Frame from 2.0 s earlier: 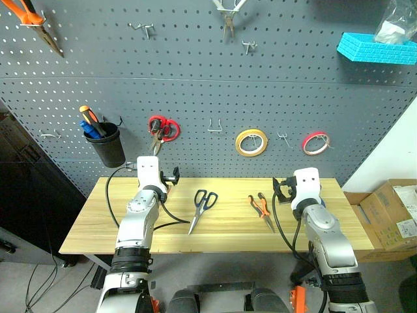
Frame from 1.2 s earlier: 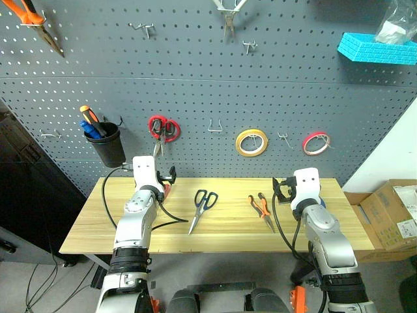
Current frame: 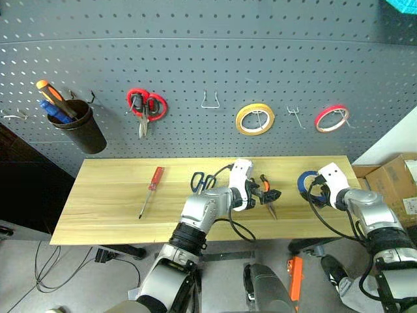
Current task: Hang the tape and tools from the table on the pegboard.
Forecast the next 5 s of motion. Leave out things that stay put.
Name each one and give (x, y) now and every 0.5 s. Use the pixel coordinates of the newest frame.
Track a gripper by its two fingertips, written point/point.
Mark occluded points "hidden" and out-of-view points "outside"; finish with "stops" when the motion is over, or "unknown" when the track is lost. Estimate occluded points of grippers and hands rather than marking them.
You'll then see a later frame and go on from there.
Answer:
blue tape roll: (313, 186) (314, 185) (318, 181) (311, 181) (303, 134) (285, 140) (285, 135) (280, 123) (294, 120) (295, 119) (300, 119)
orange and black pliers: (265, 195) (266, 192) (267, 190) (264, 194) (262, 199) (261, 200) (262, 201) (260, 192) (267, 188) (267, 186) (260, 185)
blue-handled scissors: (199, 191) (198, 188) (198, 186) (199, 192) (199, 199) (198, 201) (199, 202) (197, 192) (201, 187) stops
left gripper: (259, 186)/(281, 193) (263, 187)/(285, 194) (266, 187)/(288, 195) (259, 176)/(276, 185) (255, 138)/(267, 138) (256, 131)/(267, 130) (255, 138)/(266, 137) (216, 200)/(236, 201) (212, 200)/(233, 201) (224, 193)/(246, 194) (216, 186)/(238, 191)
right gripper: (302, 194)/(322, 184) (306, 193)/(318, 186) (310, 190)/(317, 186) (296, 194)/(304, 194) (287, 149)/(294, 146) (274, 156)/(281, 152) (275, 178)/(298, 175) (253, 198)/(273, 190) (259, 193)/(275, 187) (265, 190)/(273, 186) (259, 191)/(268, 185)

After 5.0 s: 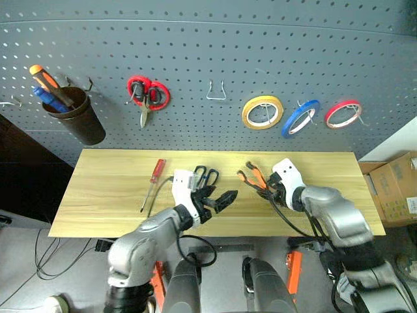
blue tape roll: (300, 119) (300, 128) (301, 130) (308, 133) (306, 133) (301, 127) (295, 121) (291, 116) (295, 115) hidden hidden
orange and black pliers: (260, 185) (223, 57) (221, 55) (236, 93) (236, 95) (227, 90) (217, 84) (210, 80) (212, 76) (223, 93) (226, 99)
blue-handled scissors: (202, 186) (207, 190) (207, 191) (212, 188) (212, 189) (206, 188) (200, 186) (196, 184) (194, 166) (151, 120) (158, 120)
red-handled screwdriver: (154, 183) hidden (162, 185) hidden hidden hidden hidden (150, 184) (149, 182) (160, 186) (163, 188)
left gripper: (216, 186)/(238, 191) (184, 115)/(211, 115) (183, 108)/(208, 105) (187, 132)/(211, 131) (192, 132)/(216, 133) (190, 153)/(210, 156) (189, 174)/(202, 177) (188, 190)/(194, 192) (188, 176)/(195, 177) (149, 140)/(159, 140) (156, 137)/(166, 137)
right gripper: (259, 191)/(268, 185) (216, 72)/(235, 62) (216, 67)/(233, 61) (229, 102)/(244, 101) (228, 117)/(252, 119) (236, 153)/(254, 145) (241, 189)/(251, 168) (244, 218)/(249, 187) (227, 178)/(245, 153) (214, 137)/(238, 118) (214, 134)/(239, 115)

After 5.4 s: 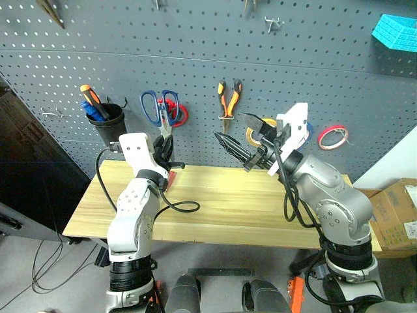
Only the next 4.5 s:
blue tape roll: (297, 136) (293, 136) (290, 137) (289, 134) (296, 115) (294, 109) (296, 115) (298, 129) (296, 140) (292, 138)
orange and black pliers: (228, 104) (226, 106) (224, 107) (225, 106) (221, 82) (214, 77) (219, 82) (229, 96) (230, 109) (226, 108)
blue-handled scissors: (163, 119) (161, 123) (161, 125) (163, 124) (146, 103) (133, 100) (141, 102) (163, 111) (171, 121) (165, 122)
red-handled screwdriver: (165, 190) (162, 191) (160, 192) (160, 191) (152, 179) (146, 174) (146, 163) (112, 98) (80, 47) (99, 101)
left gripper: (162, 135)/(171, 135) (156, 143)/(171, 140) (151, 150)/(172, 146) (131, 164)/(156, 159) (144, 168)/(162, 169) (147, 163)/(158, 165) (146, 148)/(158, 150) (102, 75)/(118, 76) (66, 28)/(84, 26) (89, 89)/(102, 87)
right gripper: (214, 132)/(239, 113) (218, 139)/(242, 119) (221, 146)/(245, 125) (210, 183)/(230, 158) (198, 192)/(212, 168) (196, 187)/(211, 163) (198, 179)/(217, 154) (197, 145)/(220, 125) (183, 112)/(210, 98) (198, 107)/(225, 94)

